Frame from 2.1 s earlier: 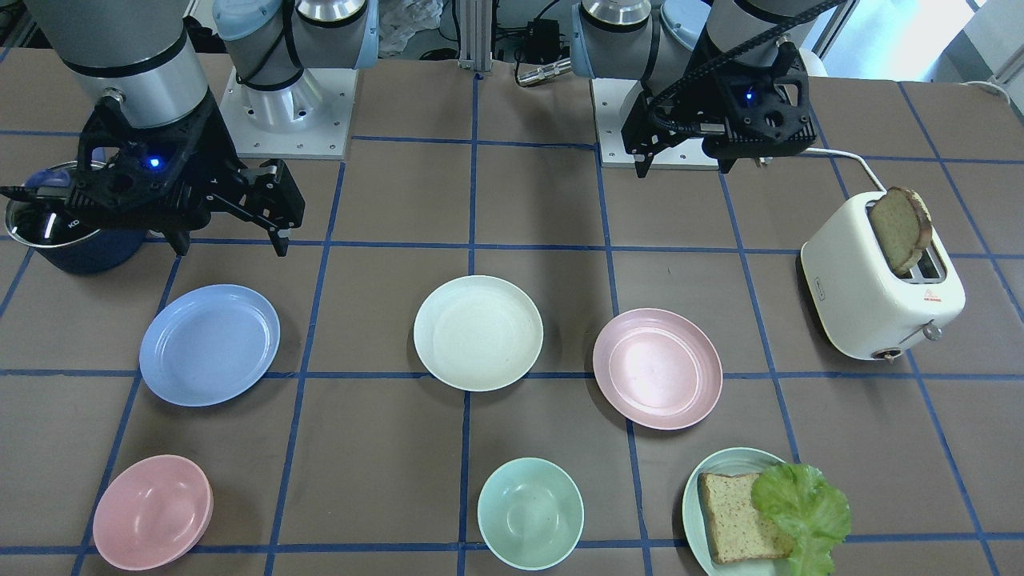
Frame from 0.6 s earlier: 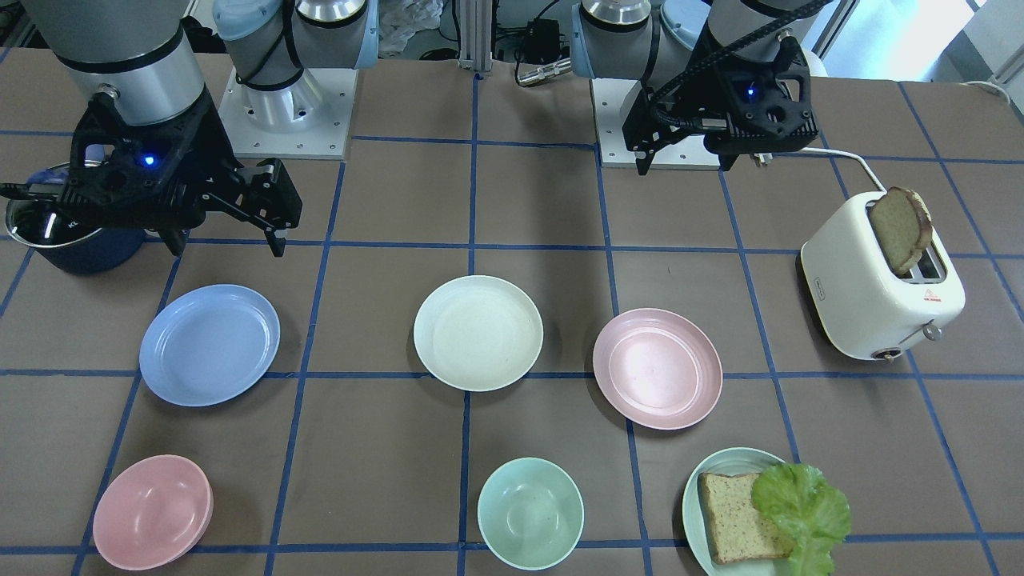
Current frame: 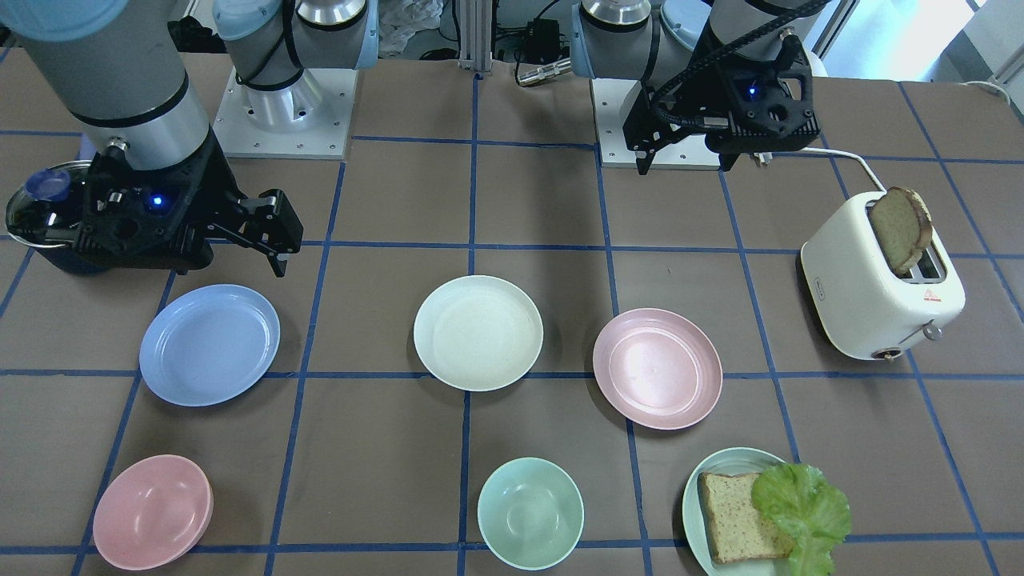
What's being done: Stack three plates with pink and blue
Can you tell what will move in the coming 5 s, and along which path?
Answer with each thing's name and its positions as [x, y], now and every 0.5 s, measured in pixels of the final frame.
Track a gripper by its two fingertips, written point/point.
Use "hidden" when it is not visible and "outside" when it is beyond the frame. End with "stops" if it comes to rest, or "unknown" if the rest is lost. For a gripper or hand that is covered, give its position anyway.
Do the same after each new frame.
blue plate: [210, 344] [210, 344] [210, 344] [210, 344] [210, 344] [209, 344] [206, 347] [202, 349] [192, 354] stops
pink plate: [658, 368] [658, 368] [658, 368] [658, 368] [658, 368] [657, 368] [633, 360] [609, 352] [556, 338] [508, 329] [496, 331]
robot's left gripper: [719, 167]/[644, 170] [719, 172]/[644, 174] [706, 244]/[635, 245] [670, 331]/[609, 330] [639, 352]/[585, 351] [612, 362]/[580, 361] [597, 368]/[594, 367] [572, 354]/[569, 354] [485, 319]/[482, 319] [434, 327]/[431, 327] [428, 328]/[425, 328]
robot's right gripper: [278, 270]/[190, 268] [218, 317]/[139, 310] [146, 329]/[72, 319] [142, 342]/[76, 333] [167, 344]/[110, 338] [181, 344]/[128, 339] [176, 340]/[153, 338] [152, 339]/[146, 339] [132, 340]/[127, 340] [121, 342]/[117, 342] [122, 342]/[118, 342]

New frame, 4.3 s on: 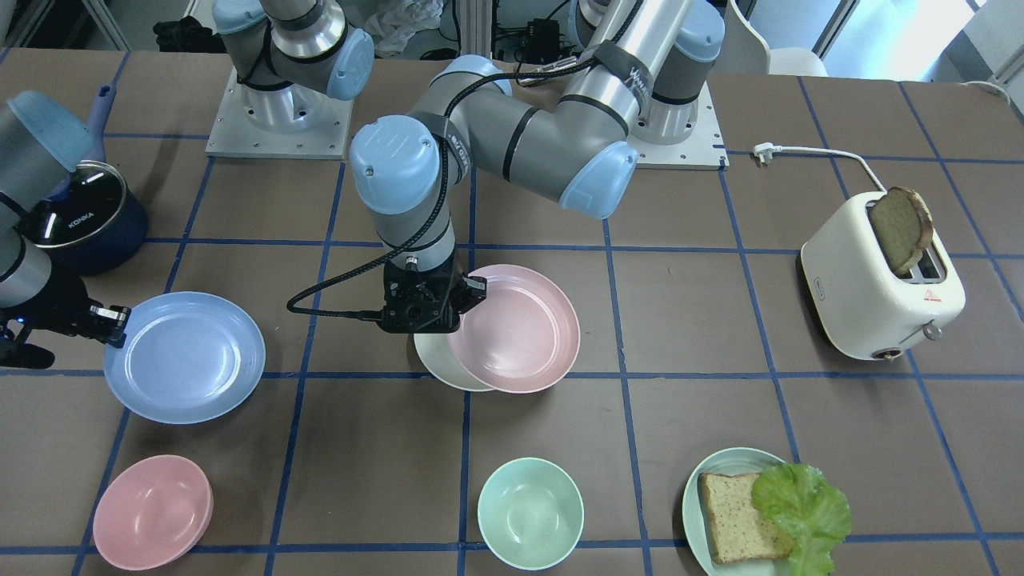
blue plate: [184, 357] [185, 357] [185, 357] [190, 357] [220, 359] [303, 349] [387, 340] [463, 332] [468, 336] stops
pink plate: [514, 328] [501, 330] [489, 331] [480, 333] [480, 333] [480, 333] [480, 333] [480, 333] [480, 333] [480, 333] hidden
robot's left gripper: [448, 322]/[445, 322] [430, 329]/[427, 329] [427, 328]/[424, 328] [442, 319]/[404, 321] [534, 290]/[464, 295] [648, 232]/[571, 233] [700, 186]/[620, 188] [710, 215]/[630, 218] stops
robot's right gripper: [122, 342]/[119, 342] [122, 342]/[119, 342] [122, 342]/[118, 342] [124, 343]/[120, 342] [157, 343]/[153, 343] [250, 332]/[247, 332] [357, 310]/[353, 309] [410, 303]/[407, 302] [421, 307]/[419, 307] [422, 313]/[406, 309] [389, 336]/[333, 323]

